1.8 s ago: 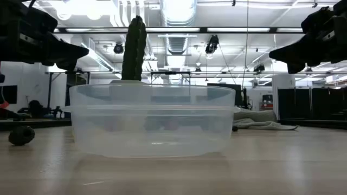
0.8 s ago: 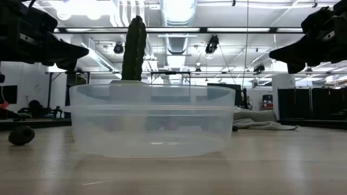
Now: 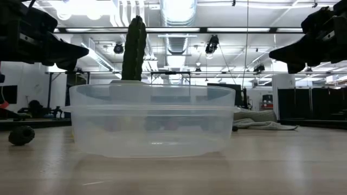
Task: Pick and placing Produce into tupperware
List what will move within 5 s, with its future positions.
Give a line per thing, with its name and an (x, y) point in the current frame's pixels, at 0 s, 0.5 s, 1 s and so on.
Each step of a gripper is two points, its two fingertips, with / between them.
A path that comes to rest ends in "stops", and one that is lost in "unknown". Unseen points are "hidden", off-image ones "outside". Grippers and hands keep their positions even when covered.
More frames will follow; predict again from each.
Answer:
robot's left gripper: (86, 55)/(86, 55) (86, 55)/(86, 55) (86, 55)/(86, 55) (87, 52)/(87, 52) (87, 52)/(87, 52) (87, 53)/(87, 53) (87, 53)/(87, 53) (90, 49)/(90, 49) stops
robot's right gripper: (269, 56)/(269, 56) (269, 56)/(269, 56) (269, 56)/(269, 56) (269, 56)/(269, 56) (269, 56)/(269, 56) (269, 55)/(269, 55) (267, 68)/(266, 70) (260, 84)/(258, 86) (252, 93)/(249, 97) (234, 114)/(234, 112) (231, 129)/(232, 124)

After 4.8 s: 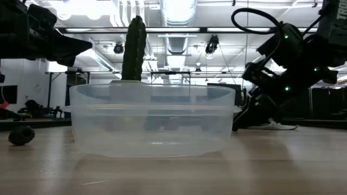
small blueberry: (234, 128) (234, 128) (234, 128) (234, 128) (234, 128) (234, 128) (230, 106) (215, 58) (194, 51) (185, 75) (187, 84)
robot's right gripper: (231, 126)/(232, 121) (232, 128)/(233, 124) (232, 130)/(231, 126) (234, 132)/(234, 129) (235, 132)/(235, 130) (235, 131)/(235, 130) (226, 107)/(226, 107) (214, 56)/(214, 58) (193, 49)/(192, 51) (187, 75)/(186, 76) (189, 90)/(187, 91)

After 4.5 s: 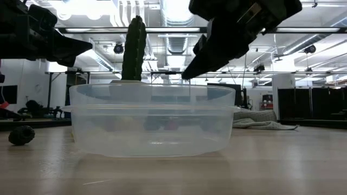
small blueberry: (185, 75) (187, 84) (189, 92) (200, 132) stops
robot's right gripper: (187, 75)/(186, 76) (189, 90)/(187, 91) (191, 91)/(188, 92) (192, 92)/(189, 94) (197, 89)/(196, 89) (216, 96)/(214, 95) (221, 108)/(220, 105) (227, 109)/(224, 109) (226, 128)/(224, 126) (220, 130)/(218, 128) (218, 132)/(217, 130)

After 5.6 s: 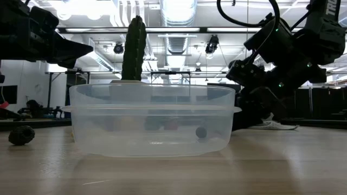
small blueberry: (201, 133) (201, 133) (201, 133) (193, 132) stops
dark berry with leafy top: (217, 127) (212, 112) (198, 74) (127, 131) (93, 139) (103, 141) stops
robot's right gripper: (218, 131)/(217, 130) (213, 120)/(213, 119) (197, 74)/(197, 74) (195, 60)/(195, 60) (195, 69)/(195, 69) (196, 83)/(196, 83) (201, 99)/(204, 100) (202, 102)/(209, 103) (205, 111)/(212, 112) (201, 124)/(208, 123) (199, 128)/(206, 126)

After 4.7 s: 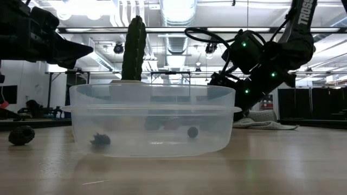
small blueberry: (193, 132) (193, 132) (193, 132) (193, 132) (193, 132) (193, 132) (193, 132) (193, 132) (195, 132) (200, 132) (201, 132)
dark berry with leafy top: (101, 140) (101, 140) (101, 140) (101, 140) (101, 140) (101, 140) (101, 140) (101, 140) (106, 135) (118, 131) (125, 138)
large round dark fruit: (207, 123) (207, 123) (207, 123) (207, 123) (206, 108) (202, 78) (194, 54) (176, 63) (174, 90) (178, 106) (177, 106)
clear plastic container: (152, 120) (152, 120) (152, 120) (152, 120) (152, 120) (152, 120) (152, 120) (152, 120) (157, 116) (167, 113) (170, 118)
robot's right gripper: (201, 129)/(208, 127) (199, 128)/(207, 126) (201, 128)/(206, 127) (202, 128)/(205, 127) (200, 120)/(203, 119) (191, 76)/(192, 79) (190, 45)/(189, 51) (170, 64)/(170, 70) (166, 93)/(166, 98) (173, 105)/(173, 108) (173, 104)/(173, 108)

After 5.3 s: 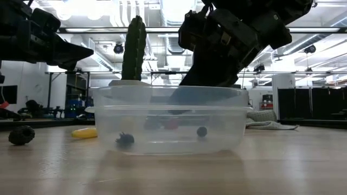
large round dark fruit: (177, 106) (161, 128) (167, 128) (166, 128) (167, 128) (170, 128) stops
robot's right gripper: (171, 101)/(172, 106) (167, 94)/(168, 100) (164, 43)/(165, 48) (182, 55)/(184, 55) (181, 88)/(183, 89) (178, 107)/(181, 107) (179, 118)/(181, 117) (179, 118)/(181, 117) (180, 118)/(181, 118) stops

